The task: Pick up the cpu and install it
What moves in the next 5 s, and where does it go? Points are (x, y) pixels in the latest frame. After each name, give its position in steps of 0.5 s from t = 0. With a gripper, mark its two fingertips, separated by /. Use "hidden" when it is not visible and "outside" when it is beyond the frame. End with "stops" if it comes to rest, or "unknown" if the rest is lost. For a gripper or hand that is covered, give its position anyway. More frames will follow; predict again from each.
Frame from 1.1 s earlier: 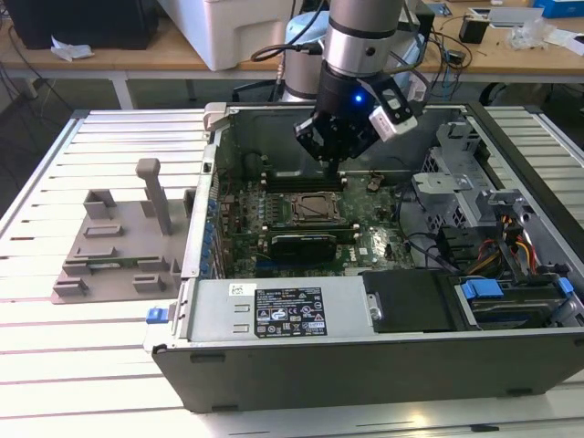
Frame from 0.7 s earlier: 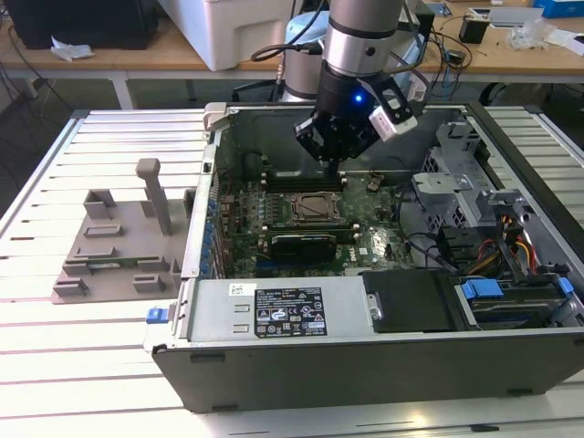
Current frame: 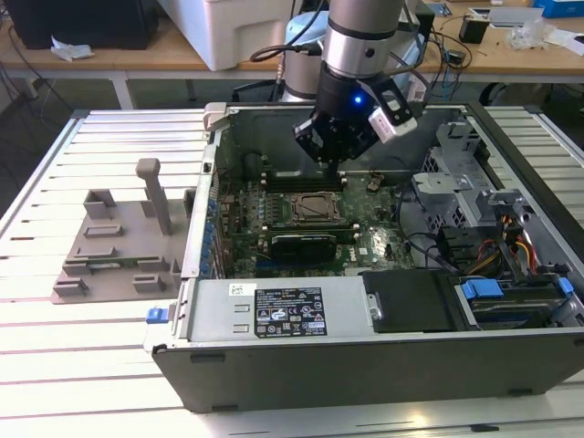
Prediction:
metal CPU socket lever: (311, 209) (311, 209) (311, 209) (311, 209) (311, 209) (311, 209) (310, 214) (309, 218) stops
black robot gripper: (328, 178)/(332, 179) (328, 184)/(333, 185) (328, 190)/(333, 191) (327, 196)/(331, 197) (325, 202)/(329, 203) (320, 208)/(325, 209) (311, 215)/(315, 216) (300, 222)/(304, 223) (293, 225)/(298, 226) (288, 226)/(293, 227) (287, 225)/(291, 226)

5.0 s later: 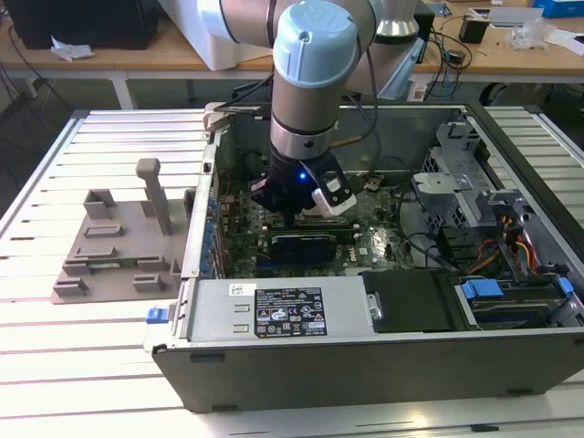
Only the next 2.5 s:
black robot gripper: (287, 225)/(291, 226) (287, 221)/(291, 222) (289, 217)/(294, 218) (296, 214)/(301, 215) (303, 211)/(308, 212) (310, 207)/(315, 208)

